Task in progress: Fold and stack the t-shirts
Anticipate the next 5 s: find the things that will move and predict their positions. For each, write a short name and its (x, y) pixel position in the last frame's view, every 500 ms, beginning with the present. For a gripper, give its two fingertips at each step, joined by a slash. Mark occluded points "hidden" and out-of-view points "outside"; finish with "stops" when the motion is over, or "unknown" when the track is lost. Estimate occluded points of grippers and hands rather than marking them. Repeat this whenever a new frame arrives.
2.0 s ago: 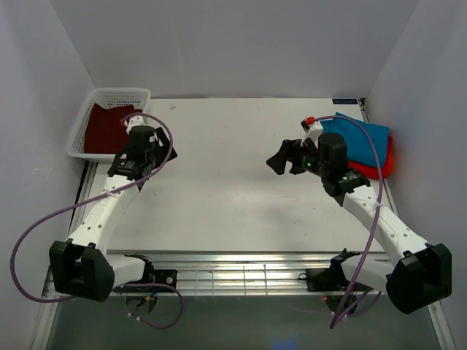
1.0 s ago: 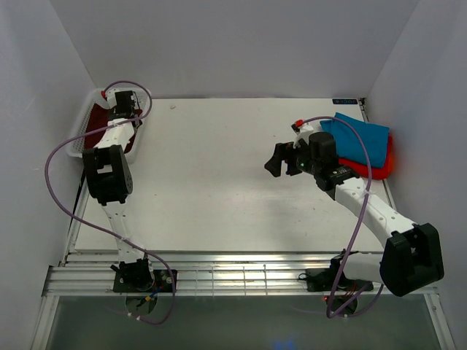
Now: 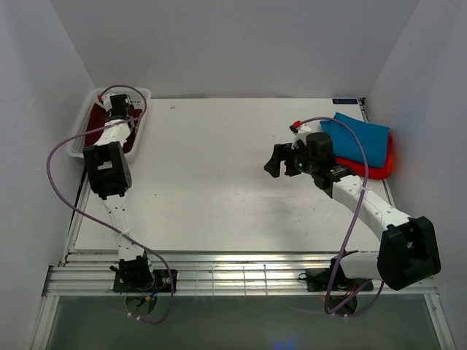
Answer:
dark red t-shirt: (109, 130) (121, 117) (193, 106) (211, 155) (216, 168) (217, 168) (218, 168) (224, 164) (231, 155) (236, 154) (241, 164)
left gripper: (128, 128)/(131, 127) (120, 79)/(123, 77) (156, 51)/(158, 46) (192, 116)/(195, 112) (207, 144)/(220, 138) (197, 161)/(213, 153) (186, 173)/(203, 163) (191, 190)/(200, 183) (214, 193)/(220, 187) (213, 175)/(217, 171) (204, 166)/(209, 161)
right gripper: (264, 168)/(276, 177) (263, 171)/(274, 180) (265, 173)/(277, 184) (266, 175)/(278, 185) (249, 184)/(259, 193) (235, 172)/(243, 183) (235, 160)/(242, 170) (234, 143)/(237, 147) (229, 103)/(232, 107) (251, 92)/(253, 96) (272, 106)/(275, 111)

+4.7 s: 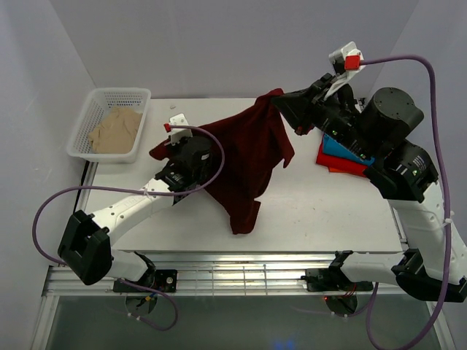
dark red t-shirt: (236, 155) (245, 172) (254, 188) (258, 196) (257, 196) (255, 194) (242, 144) (243, 95) (253, 155) (241, 143) (248, 126)
left gripper: (204, 158)/(207, 155) (205, 173)/(210, 166) (206, 188)/(212, 178) (207, 200)/(213, 186) (207, 199)/(211, 188) (200, 180)/(203, 176) (162, 106)/(165, 103) (130, 64)/(132, 60) (138, 91)/(140, 86) (155, 72)/(157, 67) (158, 100)/(165, 94)
right gripper: (271, 98)/(274, 102) (272, 114)/(275, 118) (273, 130)/(276, 134) (272, 137)/(275, 141) (271, 138)/(274, 142) (275, 133)/(277, 138) (308, 82)/(310, 88) (345, 49)/(346, 54) (344, 85)/(346, 90) (323, 66)/(326, 71) (315, 95)/(321, 102)

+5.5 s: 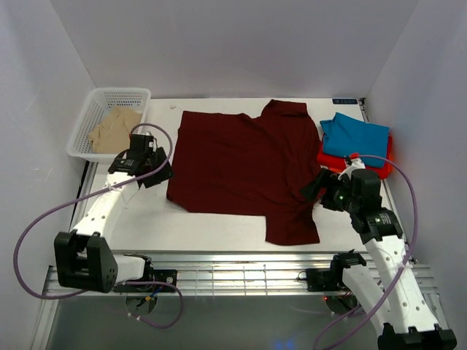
left gripper: (155, 184)/(171, 175) (157, 169)/(172, 160) (174, 188)/(187, 180) (180, 194)/(190, 187) (171, 197)/(182, 189) (165, 202)/(179, 191) (160, 209)/(174, 199) (159, 211)/(172, 202) (159, 212)/(172, 203) (160, 211)/(170, 204) (164, 207)/(168, 204)
right gripper: (301, 192)/(312, 201) (305, 183)/(316, 193) (293, 192)/(305, 199) (270, 193)/(284, 197) (264, 198)/(278, 202) (274, 196)/(289, 201) (277, 227)/(291, 232) (277, 240)/(290, 245) (276, 243)/(288, 248) (277, 246)/(286, 250) (279, 244)/(284, 247)

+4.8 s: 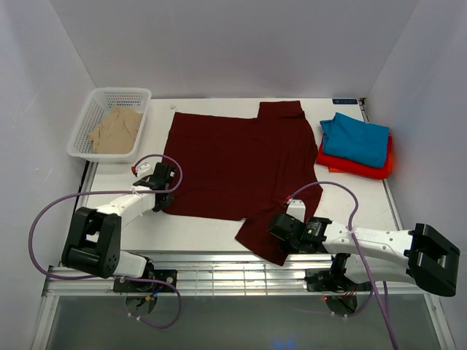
dark red t-shirt: (242, 173) (243, 172) (244, 168) (244, 160) (244, 156) (243, 153) stops
left gripper: (163, 209)/(167, 206) (166, 204)/(170, 201) (168, 193)/(172, 190) (168, 179)/(172, 176) (167, 170)/(172, 167) (167, 163)/(172, 160) (161, 167)/(179, 153) (183, 167)/(200, 158) (185, 178)/(200, 170) (171, 174)/(184, 166) (168, 164)/(180, 158)
right gripper: (280, 246)/(285, 249) (278, 240)/(282, 243) (282, 210)/(287, 213) (290, 184)/(294, 186) (292, 171)/(296, 172) (291, 161)/(296, 162) (286, 155)/(300, 156) (283, 168)/(298, 171) (266, 181)/(281, 183) (265, 182)/(280, 183) (263, 183)/(278, 185)

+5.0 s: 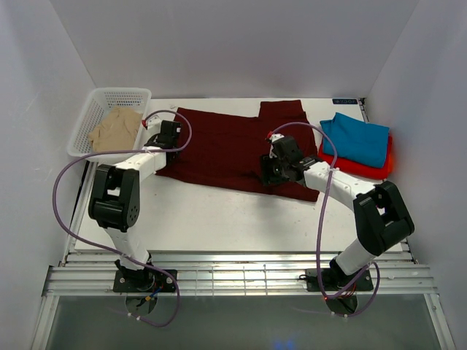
left gripper: (168, 164)/(180, 157) (173, 169)/(185, 161) (179, 178)/(190, 171) (172, 177)/(182, 171) (170, 177)/(180, 171) (168, 179)/(178, 172) (163, 180)/(176, 171) stops
right gripper: (263, 183)/(278, 184) (259, 189)/(272, 189) (263, 189)/(273, 189) (266, 180)/(270, 181) (260, 159)/(264, 160) (253, 149)/(258, 151) (268, 153)/(282, 157) (284, 168)/(294, 170) (289, 169)/(295, 170) (290, 163)/(295, 163) (286, 146)/(292, 146)

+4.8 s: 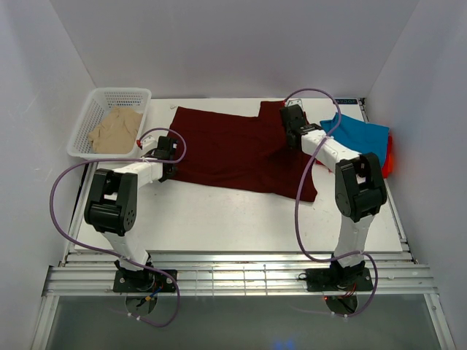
left gripper: (163, 180)/(176, 171) (163, 179)/(175, 171) (163, 179)/(174, 171) (163, 179)/(174, 171) (163, 179)/(174, 171) (163, 179)/(174, 171) (161, 181)/(174, 173) (158, 183)/(170, 174) (166, 176)/(171, 172) (163, 184)/(167, 181) (160, 196)/(164, 193)
right gripper: (290, 147)/(294, 147) (279, 142)/(287, 142) (268, 137)/(279, 137) (261, 144)/(273, 143) (258, 143)/(271, 142) (256, 141)/(269, 141) (268, 149)/(283, 151) (281, 170)/(294, 171) (289, 185)/(295, 185) (294, 185)/(299, 185) (303, 186)/(308, 186)

